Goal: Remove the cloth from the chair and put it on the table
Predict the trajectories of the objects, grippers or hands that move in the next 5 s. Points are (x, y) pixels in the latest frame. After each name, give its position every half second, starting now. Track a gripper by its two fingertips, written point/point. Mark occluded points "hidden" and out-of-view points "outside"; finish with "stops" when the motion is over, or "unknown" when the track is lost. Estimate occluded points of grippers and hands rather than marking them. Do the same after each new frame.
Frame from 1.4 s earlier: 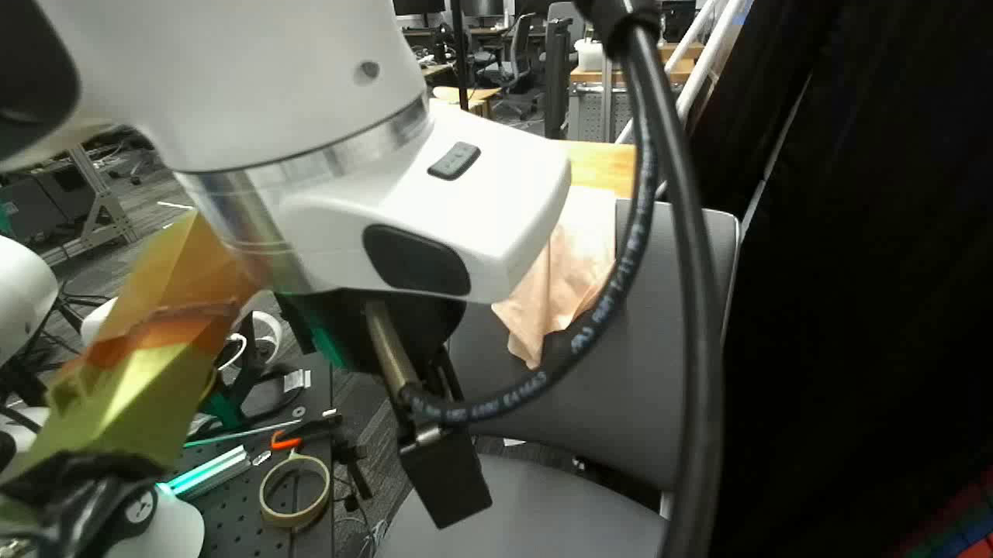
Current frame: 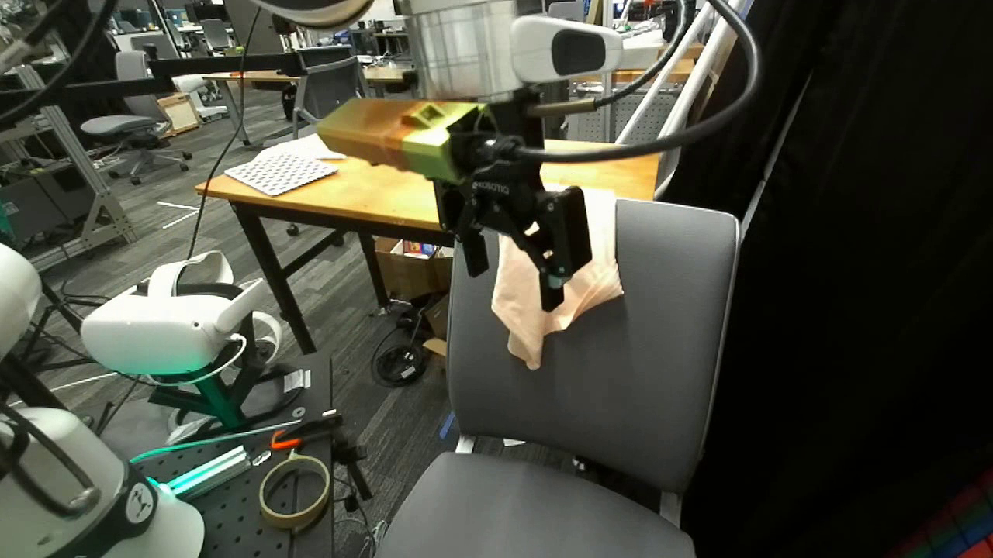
peach cloth: (552, 260) (552, 260) (552, 260) (553, 260) (554, 260) (547, 251) (539, 239) (530, 227) (472, 164) (441, 173) (450, 176)
gripper: (552, 305)/(481, 276) (589, 245)/(516, 241) (578, 220)/(512, 226) (582, 208)/(525, 223) (581, 202)/(534, 221) (571, 228)/(549, 235) (563, 230)/(556, 232) (532, 178)/(525, 183) (476, 61)/(470, 68) (444, 121)/(439, 126) (460, 138)/(457, 143)

